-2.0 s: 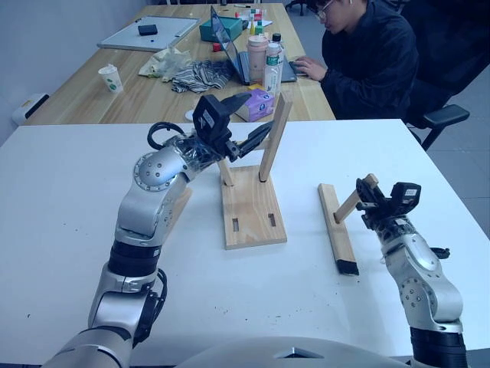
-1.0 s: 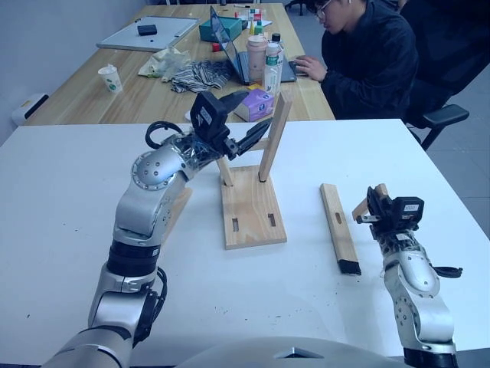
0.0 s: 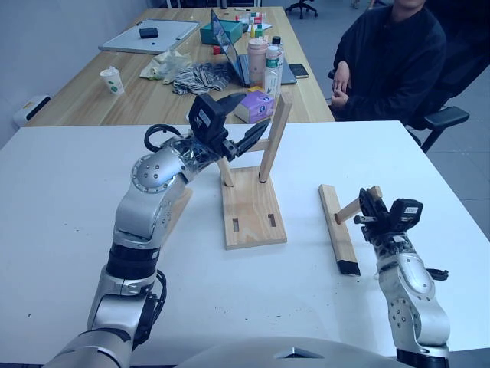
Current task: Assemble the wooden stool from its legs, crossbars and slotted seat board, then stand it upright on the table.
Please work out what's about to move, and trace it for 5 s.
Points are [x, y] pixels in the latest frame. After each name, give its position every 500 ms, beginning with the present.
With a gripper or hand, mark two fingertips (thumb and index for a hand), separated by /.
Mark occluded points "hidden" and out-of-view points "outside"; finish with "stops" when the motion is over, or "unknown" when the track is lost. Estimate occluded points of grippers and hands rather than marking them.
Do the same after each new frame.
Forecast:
short wooden crossbar: [358, 205] [355, 205] [351, 205] [346, 202] [360, 202] [361, 202] [363, 202] [374, 174] [379, 130] [369, 154] [366, 192]
wooden leg with black tip: [338, 229] [338, 230] [337, 229] [338, 227] [353, 225] [352, 225] [352, 222] [356, 192] [349, 153] [344, 176] [352, 206]
left gripper: [246, 94]/[270, 120] [245, 96]/[269, 120] [244, 97]/[269, 121] [245, 100]/[270, 123] [244, 101]/[269, 124] [241, 97]/[266, 120] [237, 97]/[264, 119] [237, 112]/[262, 128] [248, 143]/[267, 150] [259, 167]/[273, 175] [230, 179]/[244, 190]
right gripper: [362, 189]/[371, 191] [357, 189]/[366, 190] [351, 189]/[360, 190] [345, 187]/[354, 189] [357, 194]/[367, 196] [352, 216]/[366, 215] [346, 233]/[365, 230] [352, 213]/[373, 209] [355, 176]/[376, 166] [354, 196]/[372, 183] [352, 223]/[371, 216]
hand on the left: [344, 89]/[338, 94] [363, 82]/[356, 86] [378, 78]/[369, 82] [377, 86]/[368, 90] [382, 85]/[374, 88] [381, 83]/[372, 86] [378, 82]/[368, 85] [376, 81]/[365, 84] [370, 78]/[359, 82] [358, 83]/[352, 88] [361, 82]/[355, 87]
hand on the right: [336, 91]/[332, 97] [356, 82]/[350, 87] [371, 77]/[364, 81] [368, 86]/[363, 91] [372, 83]/[367, 89] [370, 78]/[364, 85] [367, 79]/[362, 85] [366, 80]/[361, 85] [362, 80]/[356, 85] [356, 88]/[352, 93] [357, 87]/[352, 92]

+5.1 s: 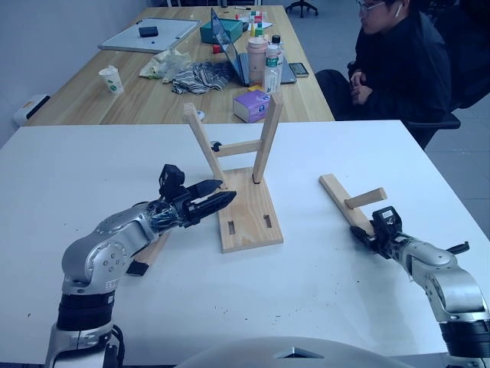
short wooden crossbar: [365, 199] [368, 197] [368, 198] [369, 195] [356, 172] [318, 133] [317, 142] [311, 157] [305, 132] [306, 72] [297, 75]
left gripper: [223, 182]/[237, 193] [221, 182]/[236, 192] [220, 181]/[234, 191] [218, 181]/[234, 190] [232, 169]/[246, 176] [263, 153]/[271, 153] [263, 180]/[272, 192] [264, 195]/[271, 215] [265, 146]/[270, 157] [267, 63]/[273, 60] [259, 51]/[265, 48]
right gripper: [351, 228]/[370, 222] [344, 211]/[372, 202] [358, 198]/[374, 194] [367, 187]/[374, 185] [360, 162]/[366, 160] [334, 118]/[339, 114] [330, 127]/[335, 123] [318, 142]/[324, 138] [318, 121]/[322, 118] [336, 65]/[341, 66] [322, 68]/[329, 67]

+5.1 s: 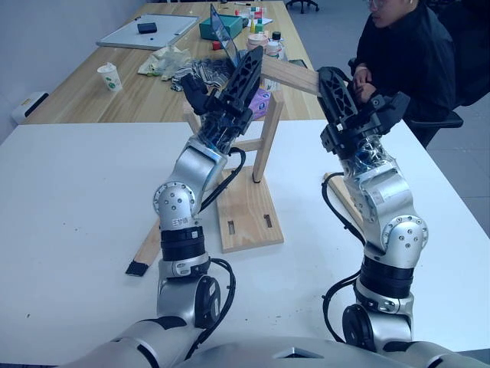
short wooden crossbar: [295, 76] [298, 72] [251, 78] [198, 124] [158, 189] [156, 193] [156, 194] [155, 196] [153, 204] [137, 198] [119, 70]
wooden leg with black tip: [160, 231] [160, 231] [160, 231] [160, 231] [160, 231] [159, 232] [159, 232] [159, 233] [154, 239] [142, 259] [142, 257]
left gripper: [257, 50]/[263, 46] [260, 47]/[265, 43] [220, 48]/[226, 44] [179, 93]/[185, 92] [152, 164]/[157, 166] [151, 169]/[156, 171] [150, 169]/[155, 171] [150, 171]/[155, 173] [149, 179]/[154, 180] [134, 166]/[141, 165] [99, 28]/[106, 27]
right gripper: [319, 69]/[326, 67] [323, 63]/[328, 64] [361, 89]/[367, 90] [395, 111]/[401, 110] [409, 123]/[414, 122] [404, 131]/[410, 131] [401, 139]/[407, 140] [401, 139]/[407, 140] [399, 141]/[405, 141] [388, 137]/[394, 137] [358, 112]/[364, 112]
hand on the left: [367, 79]/[359, 84] [367, 80]/[359, 86] [366, 80]/[358, 87] [366, 80]/[358, 88] [368, 82]/[360, 88] [367, 82]/[359, 88] [367, 82]/[359, 89] [367, 84]/[359, 92] [366, 88]/[358, 98] [366, 89]/[359, 101] [370, 84]/[361, 91]
hand on the right: [364, 84]/[358, 90] [364, 85]/[358, 90] [361, 85]/[355, 90] [361, 86]/[355, 91] [362, 87]/[356, 92] [362, 87]/[356, 92] [362, 88]/[356, 94] [363, 89]/[358, 95] [363, 96]/[358, 101] [360, 107]/[352, 111] [360, 93]/[355, 97]

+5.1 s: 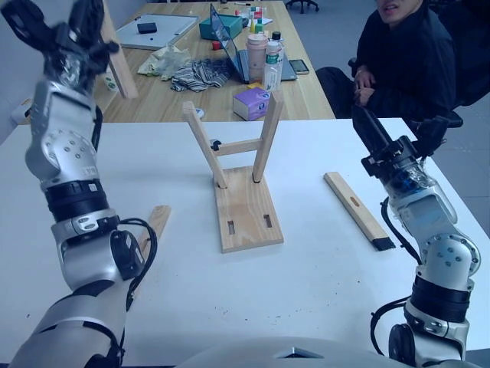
short wooden crossbar: [115, 44] [221, 54] [243, 67] [250, 90] [256, 112] [256, 122] [252, 125] [250, 127] [247, 127] [204, 140] [139, 176]
left gripper: [92, 0]/[100, 0] [217, 0]/[227, 0] [243, 8]/[250, 5] [245, 52]/[251, 52] [246, 96]/[252, 99] [253, 109]/[258, 112] [263, 101]/[266, 104] [265, 100]/[269, 103] [259, 102]/[264, 105] [212, 117]/[217, 119] [147, 159]/[152, 161]
right gripper: [352, 107]/[358, 107] [260, 90]/[266, 87] [227, 113]/[232, 125] [239, 135]/[244, 140] [251, 157]/[257, 156] [255, 168]/[260, 164] [252, 172]/[258, 169] [251, 174]/[256, 170] [252, 174]/[257, 170] [281, 166]/[287, 163] [320, 159]/[325, 156]
hand on the left: [371, 83]/[361, 89] [372, 83]/[364, 88] [370, 82]/[361, 90] [370, 82]/[361, 88] [370, 81]/[361, 87] [370, 81]/[361, 86] [370, 80]/[361, 85] [370, 80]/[361, 85] [370, 80]/[361, 85] [370, 75]/[360, 80] [361, 72]/[352, 73]

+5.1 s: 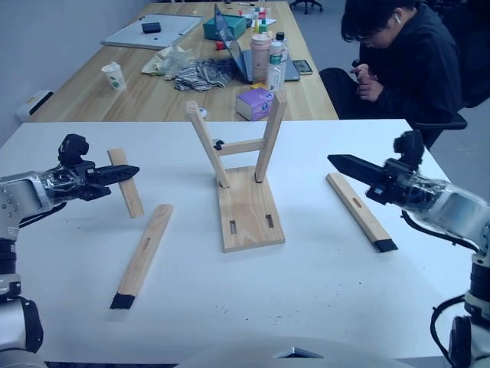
short wooden crossbar: [126, 183] [136, 199] [116, 208] [120, 218] [124, 215] [121, 207] [114, 220] [126, 225] [138, 230] [121, 222] [136, 234]
wooden leg with black tip: [142, 256] [142, 256] [142, 256] [142, 256] [140, 255] [138, 249] [137, 250] [144, 253] [151, 255] stops
left gripper: [134, 167]/[139, 169] [141, 183]/[146, 184] [119, 191]/[126, 192] [122, 201]/[129, 202] [126, 199]/[132, 200] [123, 191]/[130, 192] [116, 203]/[123, 204] [129, 208]/[135, 210] [141, 213]/[148, 215] [122, 204]/[129, 205] [138, 215]/[145, 217]
right gripper: [328, 157]/[333, 155] [345, 158]/[351, 156] [335, 157]/[341, 156] [334, 163]/[339, 161] [334, 166]/[340, 164] [332, 166]/[338, 165] [329, 166]/[335, 164] [331, 165]/[336, 164] [332, 165]/[337, 164] [332, 166]/[337, 164] [328, 162]/[333, 160]
hand on the left: [360, 71]/[351, 71] [367, 70]/[358, 68] [367, 71]/[359, 71] [365, 72]/[358, 71] [365, 72]/[357, 71] [366, 72]/[359, 70] [366, 73]/[361, 72] [365, 73]/[358, 72] [363, 73]/[356, 73] [367, 73]/[361, 75] [375, 78]/[365, 83]

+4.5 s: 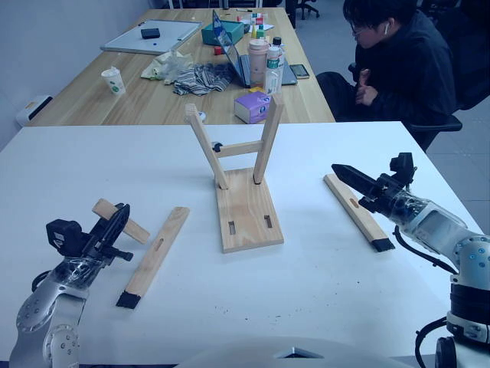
short wooden crossbar: [121, 222] [136, 234] [136, 227] [132, 220] [128, 212] [130, 208] [134, 213] [137, 212] [138, 221] [138, 237] [138, 240]
left gripper: [122, 204]/[129, 205] [138, 215]/[145, 217] [139, 208]/[145, 210] [135, 202]/[142, 204] [132, 196]/[138, 198] [133, 192]/[140, 194] [137, 196]/[143, 198] [140, 195]/[146, 197] [143, 204]/[149, 207] [146, 220]/[152, 224] [146, 223]/[151, 227]
right gripper: [332, 166]/[337, 164] [328, 162]/[333, 160] [325, 162]/[331, 160] [326, 166]/[332, 165] [327, 171]/[333, 169] [328, 172]/[334, 171] [328, 175]/[334, 174] [328, 178]/[334, 177] [327, 175]/[332, 174] [324, 175]/[330, 173] [322, 175]/[328, 174]
hand on the left: [367, 73]/[361, 75] [375, 78]/[365, 83] [353, 74]/[349, 81] outside outside outside outside outside outside outside outside
hand on the right: [363, 87]/[357, 94] [366, 90]/[362, 96] [360, 89]/[354, 94] [338, 76]/[331, 79] [316, 64]/[307, 64] [303, 61]/[291, 57] [302, 61]/[290, 58] [301, 62]/[288, 59] [302, 64]/[289, 60] stops

